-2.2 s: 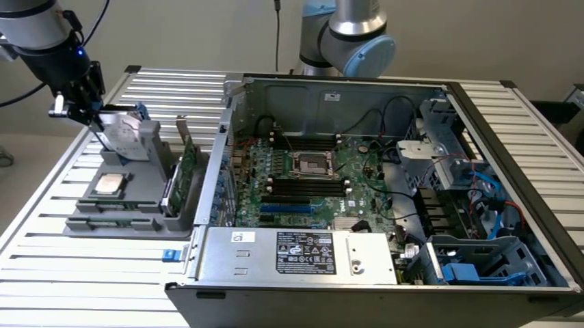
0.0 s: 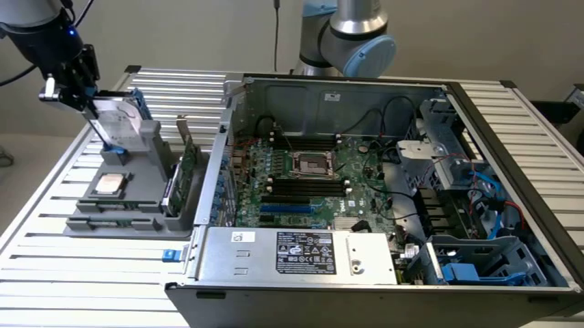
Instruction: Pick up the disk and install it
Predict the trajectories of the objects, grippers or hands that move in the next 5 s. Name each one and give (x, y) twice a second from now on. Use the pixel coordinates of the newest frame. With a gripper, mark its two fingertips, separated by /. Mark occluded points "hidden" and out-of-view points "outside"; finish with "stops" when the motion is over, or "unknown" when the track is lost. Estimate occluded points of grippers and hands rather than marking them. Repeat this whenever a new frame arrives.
hard disk in blue caddy: (120, 121) (118, 113) (116, 105) (114, 96) (112, 88) (118, 80) (127, 72) (136, 64) (147, 57) (157, 51) (169, 46)
gripper: (97, 108)/(92, 117) (94, 101)/(89, 111) (90, 93)/(85, 103) (85, 84)/(80, 93) (82, 73)/(77, 83) (88, 65)/(83, 75) (97, 56)/(92, 66) (106, 47)/(101, 57) (116, 39)/(112, 48) (128, 32)/(124, 41) (141, 25)/(137, 35)

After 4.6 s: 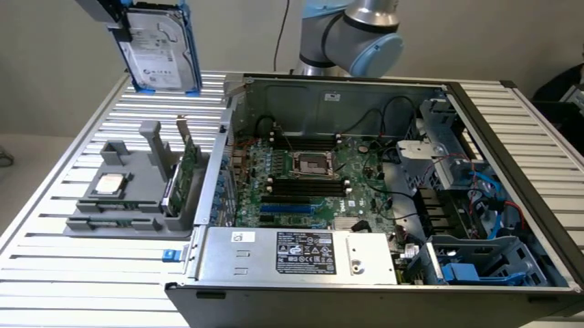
hard disk in blue caddy: (160, 49) (172, 45) (184, 41) (196, 36) (209, 34) (222, 33) (235, 32) (248, 32) (256, 32) (262, 32) (269, 32)
gripper: (131, 30)/(127, 40) (144, 24)/(140, 34) (157, 18)/(154, 28) (171, 12)/(167, 21) (185, 8)/(182, 17) (201, 8)/(199, 17) (217, 8)/(215, 18) (226, 8)/(224, 18) (231, 8)/(229, 18) (236, 6)/(235, 16) (244, 4)/(243, 14)

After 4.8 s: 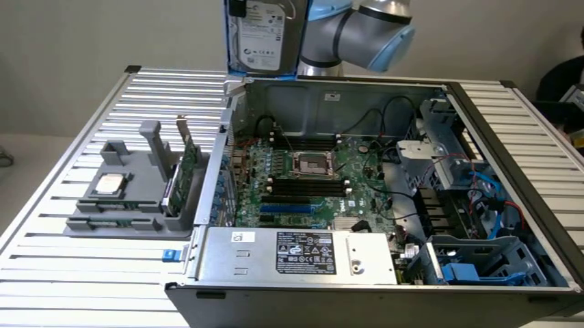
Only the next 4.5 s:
hard disk in blue caddy: (266, 32) (275, 31) (285, 31) (295, 32) (306, 32) (316, 33) (323, 34) (328, 36) (334, 38) (338, 40)
gripper: (241, 5)/(240, 15) (249, 2)/(248, 12) outside/(259, 9) outside/(270, 7) outside/(283, 7) outside/(294, 8) (296, 1)/(297, 12) (300, 4)/(301, 16) (306, 6)/(308, 19) (312, 7)/(314, 20)

